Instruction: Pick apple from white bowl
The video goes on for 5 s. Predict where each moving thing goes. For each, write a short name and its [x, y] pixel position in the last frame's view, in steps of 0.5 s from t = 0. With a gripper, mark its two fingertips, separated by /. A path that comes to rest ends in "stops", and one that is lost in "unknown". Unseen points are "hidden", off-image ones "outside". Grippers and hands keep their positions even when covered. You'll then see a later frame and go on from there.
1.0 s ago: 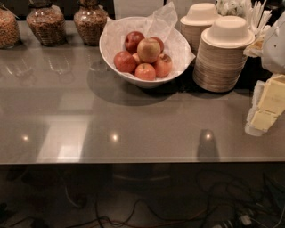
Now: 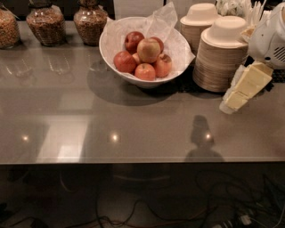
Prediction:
robot gripper: [224, 110]/[242, 34] [204, 90]/[227, 23] [184, 80]/[205, 18] [166, 75]/[184, 17] [159, 73]/[177, 19] [155, 69]/[173, 19] [150, 65]/[168, 21] [147, 67]/[166, 21] [143, 68]/[164, 22] [141, 66]/[159, 27] [140, 64]/[156, 32]

